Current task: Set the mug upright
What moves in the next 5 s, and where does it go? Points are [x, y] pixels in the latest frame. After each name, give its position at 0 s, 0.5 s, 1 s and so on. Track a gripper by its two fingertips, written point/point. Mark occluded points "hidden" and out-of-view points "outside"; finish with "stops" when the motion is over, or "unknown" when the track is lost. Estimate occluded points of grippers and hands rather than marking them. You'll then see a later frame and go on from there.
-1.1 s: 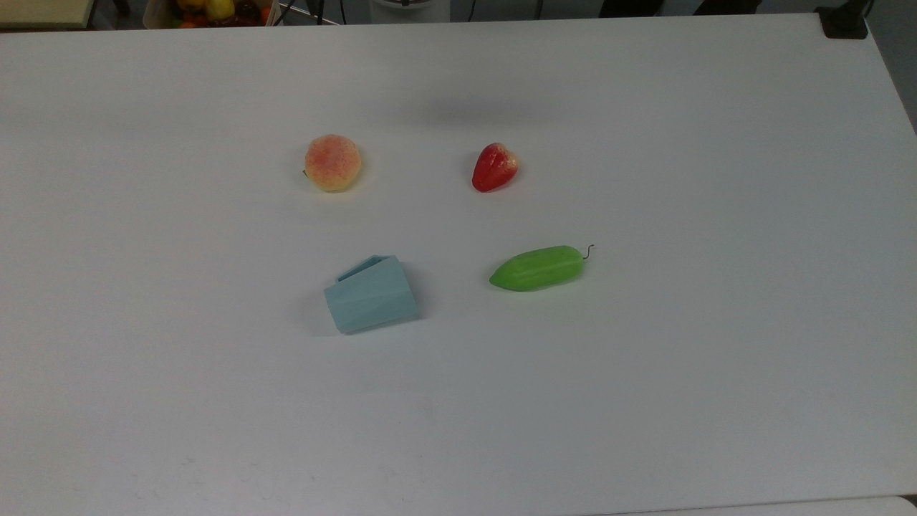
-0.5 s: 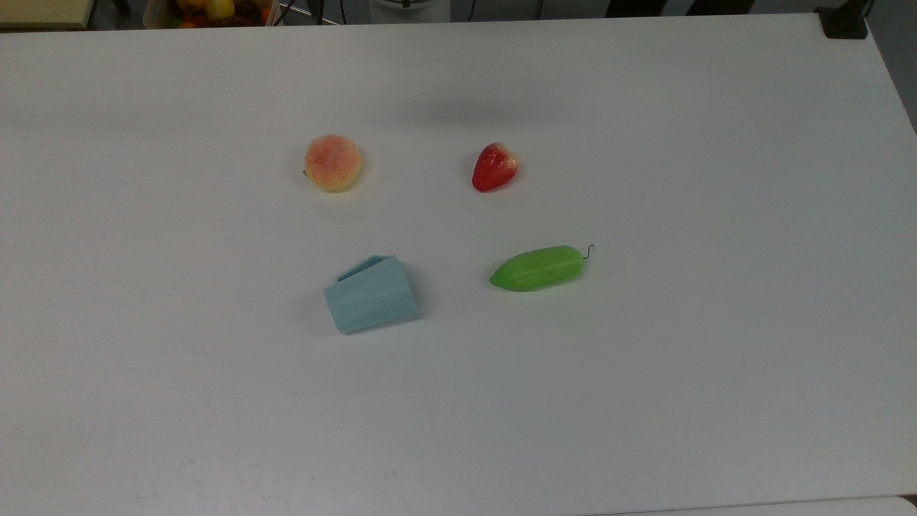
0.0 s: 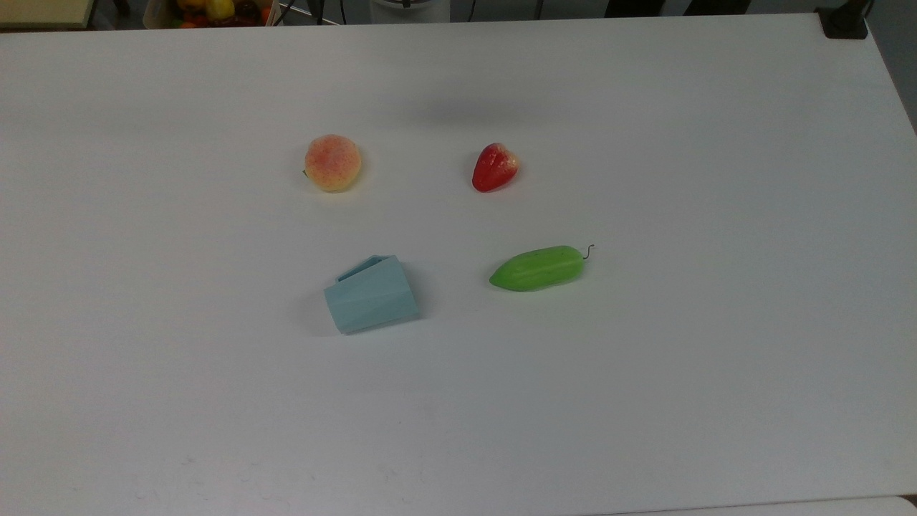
gripper: [323, 15]/[404, 6] [323, 15]/[404, 6] [323, 15]/[403, 7] [324, 32]/[405, 26] [363, 91]/[444, 108] [387, 177]/[455, 212] [390, 229]/[449, 264] [380, 253]/[430, 285] [348, 262]/[395, 296] [350, 280]/[362, 289] [347, 281]/[350, 284]

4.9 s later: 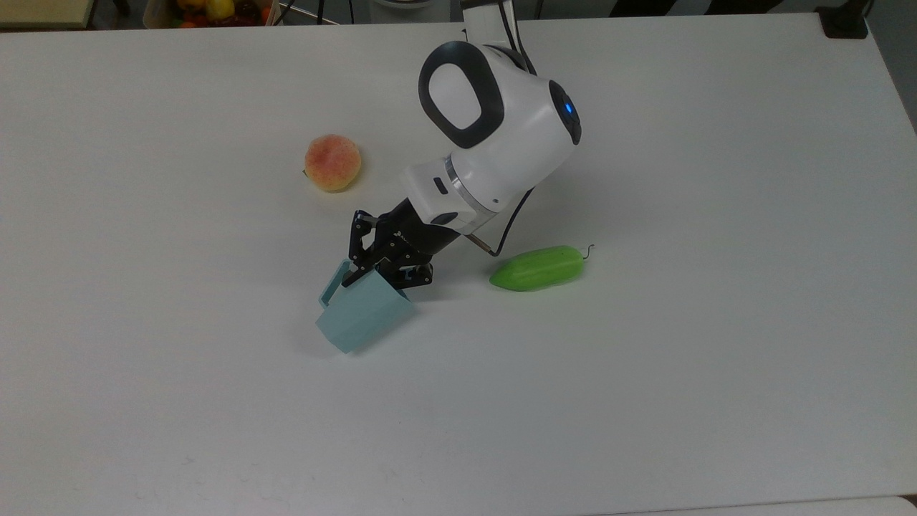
light blue faceted mug: [362, 307] [371, 293] [402, 245] [435, 149] [445, 145] [427, 159] [425, 167] stops
gripper: [346, 283]/[352, 288] [354, 266]/[357, 268] [380, 218]/[384, 221] [410, 127]/[414, 129] [419, 137]/[423, 138] [404, 151]/[408, 152] [402, 162]/[408, 163] [383, 158]/[430, 164] [357, 68]/[429, 74] outside outside

